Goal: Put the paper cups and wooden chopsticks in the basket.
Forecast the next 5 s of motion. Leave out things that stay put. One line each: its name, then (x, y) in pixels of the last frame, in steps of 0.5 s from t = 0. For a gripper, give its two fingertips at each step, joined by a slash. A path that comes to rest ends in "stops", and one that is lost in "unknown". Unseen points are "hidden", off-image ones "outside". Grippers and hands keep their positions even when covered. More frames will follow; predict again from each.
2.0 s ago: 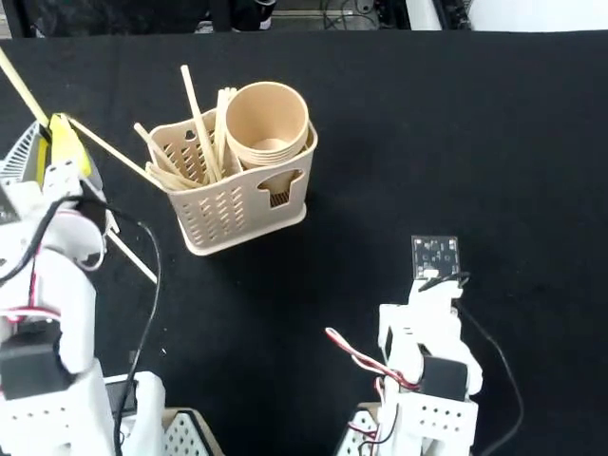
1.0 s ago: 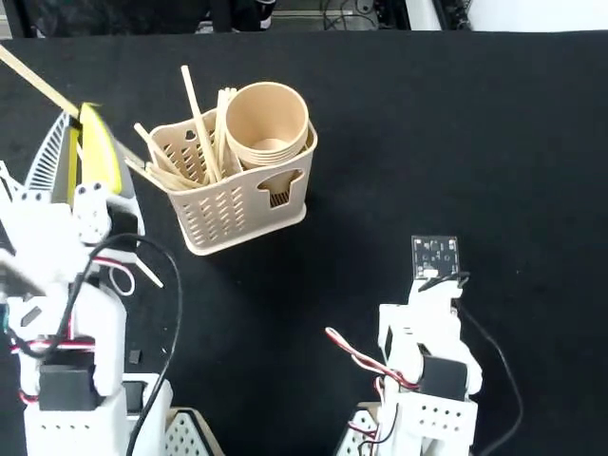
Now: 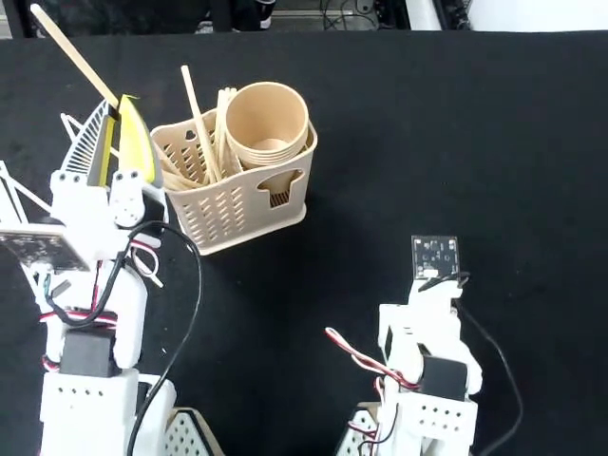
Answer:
wooden chopstick: (102, 89) (99, 87) (95, 91) (81, 121) (72, 140) (72, 140) (72, 140) (72, 140) (73, 139) (77, 136) (80, 132)
left gripper: (109, 101)/(124, 95) (108, 101)/(123, 95) (105, 105)/(121, 99) (86, 130)/(103, 122) (74, 144)/(92, 135) (74, 144)/(92, 135) (74, 144)/(92, 135) (74, 144)/(92, 135) (76, 145)/(93, 135) (84, 145)/(101, 136) (92, 145)/(108, 136)

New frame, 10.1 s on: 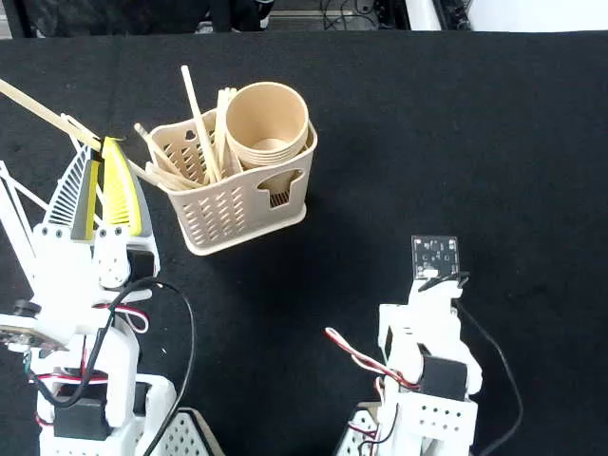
wooden chopstick: (80, 135) (80, 135) (78, 133) (77, 110) (107, 106) (138, 122) (155, 137) (171, 153) (177, 161) (176, 164) (175, 166)
wooden chopstick: (27, 226) (27, 226) (27, 226) (27, 226) (27, 226) (27, 226) (27, 226) (27, 226) (24, 223) (19, 217) (14, 211)
left gripper: (90, 146)/(106, 138) (90, 146)/(106, 138) (92, 148)/(108, 139) (85, 120)/(101, 111) (104, 106)/(119, 99) (98, 123)/(114, 117) (60, 145)/(79, 139) (23, 167)/(44, 160) (8, 181)/(27, 175) (8, 190)/(22, 185) (8, 199)/(17, 195)

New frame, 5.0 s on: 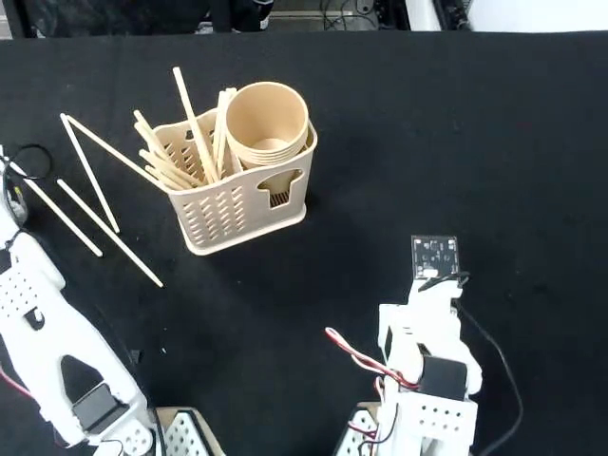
wooden chopstick: (14, 211) hidden hidden (42, 55) (118, 65) (147, 82) (181, 150) (188, 162) stops
wooden chopstick: hidden hidden hidden (38, 57) (112, 66) (143, 85) (174, 157) (181, 174) stops
left gripper: (8, 199)/(17, 195) (4, 177)/(11, 171) (1, 155)/(6, 147) (31, 40)/(48, 34) (108, 63)/(127, 56) (151, 101)/(166, 95) (153, 105)/(186, 101) (77, 153)/(102, 146) (0, 205)/(8, 196) (0, 217)/(7, 207) (0, 212)/(11, 205)

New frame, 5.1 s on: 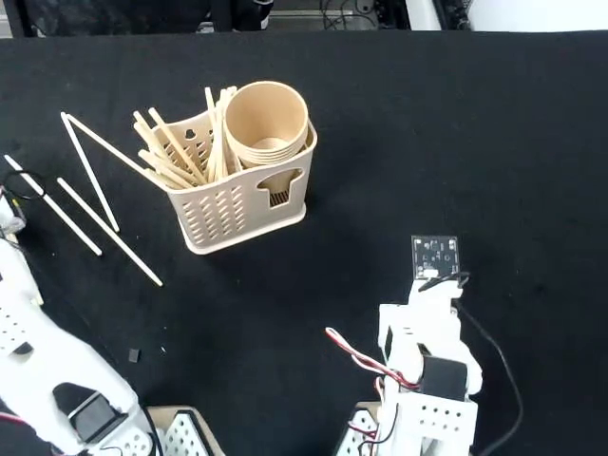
wooden chopstick: (11, 247) hidden hidden hidden (57, 85) (129, 112) (154, 140) (138, 160) (136, 185) (181, 175) (183, 177)
wooden chopstick: (12, 237) (26, 243) (39, 249) hidden hidden (39, 249) hidden hidden (39, 249) (39, 249) hidden
left gripper: (0, 211)/(11, 204) (0, 199)/(11, 193) (0, 188)/(11, 181) (0, 116)/(7, 107) (46, 78)/(58, 67) (110, 101)/(132, 89) (97, 116)/(138, 96) (8, 147)/(46, 122) (2, 199)/(40, 182) (4, 195)/(40, 179) (11, 196)/(38, 184)

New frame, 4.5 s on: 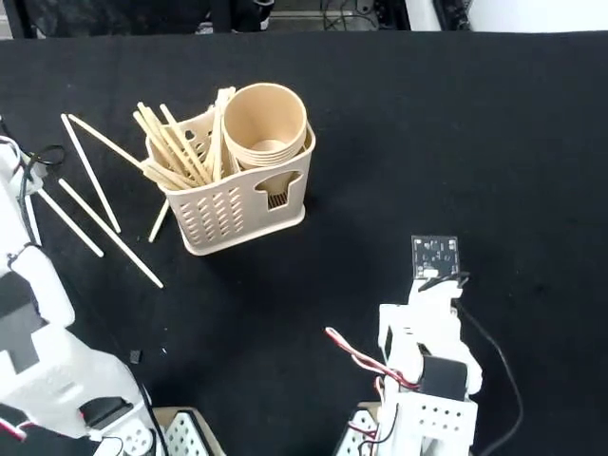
wooden chopstick: (39, 249) hidden hidden hidden (4, 195) (45, 111) (108, 91) (168, 150) (181, 162) stops
wooden chopstick: (53, 206) hidden hidden hidden (8, 195) (49, 110) (110, 89) (165, 149) (177, 162) stops
left gripper: (4, 195)/(40, 179) (11, 196)/(38, 184) (18, 197)/(35, 189) (14, 191)/(26, 185) (4, 154)/(13, 146) (25, 68)/(41, 59) (80, 59)/(109, 51) (143, 114)/(185, 106) (39, 137)/(78, 117) (34, 165)/(73, 147) (58, 180)/(84, 170)

